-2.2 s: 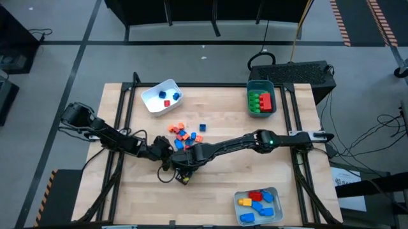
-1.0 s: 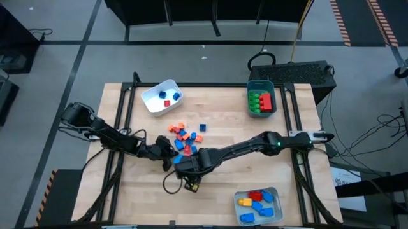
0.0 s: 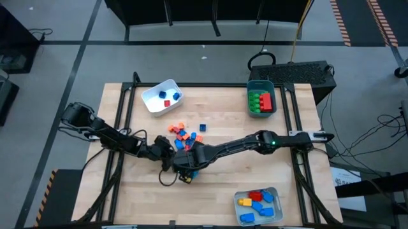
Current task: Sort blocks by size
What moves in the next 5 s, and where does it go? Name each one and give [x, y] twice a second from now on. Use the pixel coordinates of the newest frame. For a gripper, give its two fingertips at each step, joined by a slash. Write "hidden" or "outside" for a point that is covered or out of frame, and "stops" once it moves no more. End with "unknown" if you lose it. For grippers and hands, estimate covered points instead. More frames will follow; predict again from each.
large blue block: [189, 170] [188, 172] hidden hidden hidden hidden hidden [219, 115] [253, 89] [254, 94] [255, 99]
robot's left gripper: [177, 153]/[177, 153] [176, 154]/[176, 154] [176, 154]/[176, 154] [177, 154]/[177, 154] [177, 154]/[177, 154] [177, 154]/[177, 154] [176, 154]/[176, 154] [176, 154]/[176, 154] [173, 154]/[173, 154] [169, 149]/[169, 149] [166, 148]/[166, 148]
robot's right gripper: [186, 168]/[191, 157] [185, 173]/[190, 162] [184, 180]/[187, 168] [184, 178]/[188, 166] [186, 176]/[191, 165] [190, 175]/[193, 166] [198, 166]/[201, 156] [224, 122]/[230, 112] [258, 92]/[267, 87] [254, 97]/[263, 94] [240, 87]/[250, 83]

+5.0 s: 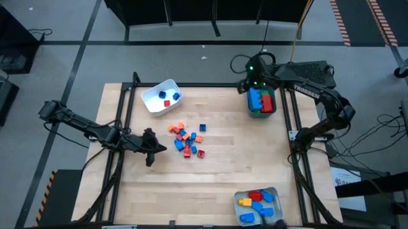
small blue block: [203, 128] [203, 128] hidden hidden hidden hidden hidden hidden hidden hidden [174, 101]
robot's left gripper: [166, 148]/[166, 148] [165, 143]/[165, 143] [159, 142]/[159, 142] stops
robot's right gripper: [240, 87]/[250, 83] [211, 116]/[215, 107] [201, 125]/[202, 115] [203, 130]/[204, 120] [202, 128]/[203, 123] [184, 115]/[185, 111] [173, 88]/[176, 85] [168, 93]/[171, 90] [166, 98]/[172, 90] [169, 120]/[170, 111] [168, 129]/[167, 120]

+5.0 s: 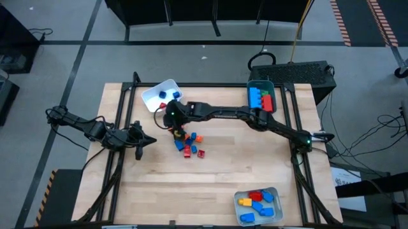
small orange block: [171, 128] hidden hidden hidden [164, 94] [166, 91] stops
robot's right gripper: [168, 129]/[167, 120] [169, 132]/[168, 122] [172, 129]/[171, 124] [168, 126]/[168, 124] [159, 101]/[160, 98] [166, 90]/[168, 88] [165, 91]/[168, 87] [180, 114]/[182, 110] [183, 121]/[186, 114] [182, 121]/[186, 114] [185, 122]/[187, 118]

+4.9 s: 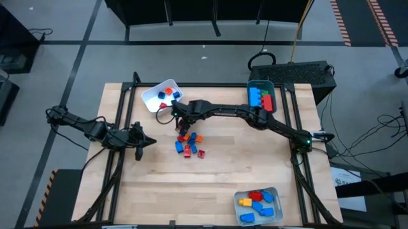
robot's right gripper: [184, 122]/[187, 118] [186, 120]/[186, 119] [172, 112]/[173, 112] [168, 95]/[169, 94] [165, 96]/[170, 92] [175, 128]/[178, 123] [177, 125]/[181, 117] [179, 127]/[183, 120] [180, 123]/[180, 122] [188, 124]/[192, 117] [186, 126]/[192, 118]

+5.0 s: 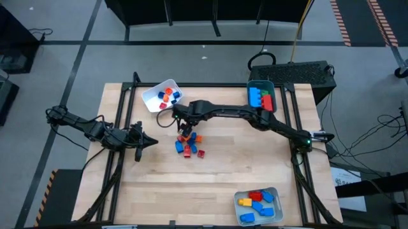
small red block: hidden [197, 127] [198, 127] hidden hidden hidden hidden hidden hidden [166, 94] [171, 98]
robot's right gripper: [186, 126]/[192, 118] [187, 128]/[192, 121] [192, 129]/[194, 123] [196, 126]/[196, 119] [200, 127]/[198, 120] [200, 128]/[197, 122] [201, 130]/[199, 124] [200, 127]/[200, 125] [165, 98]/[166, 95] [167, 88]/[170, 85] [166, 100]/[170, 91]

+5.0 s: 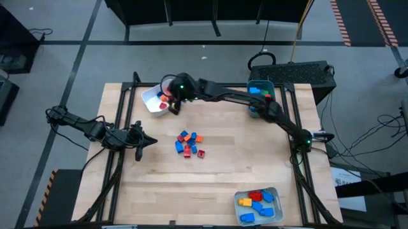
small orange block: [199, 139] hidden hidden hidden hidden hidden hidden hidden hidden hidden [178, 98]
robot's left gripper: [157, 141]/[157, 141] [157, 141]/[157, 141] [157, 142]/[157, 142] [157, 142]/[157, 142] [157, 142]/[157, 142] [157, 137]/[157, 137] [152, 131]/[152, 131] [154, 134]/[154, 134] [154, 134]/[154, 134] [154, 136]/[154, 136] [155, 137]/[155, 138]
robot's right gripper: [166, 100]/[170, 91] [199, 140]/[199, 131] [198, 140]/[199, 131] [200, 142]/[201, 133] [200, 140]/[200, 136] [193, 129]/[194, 125] [171, 107]/[173, 103] [172, 86]/[175, 84] [167, 92]/[171, 87] [185, 124]/[188, 118] [186, 129]/[190, 123]

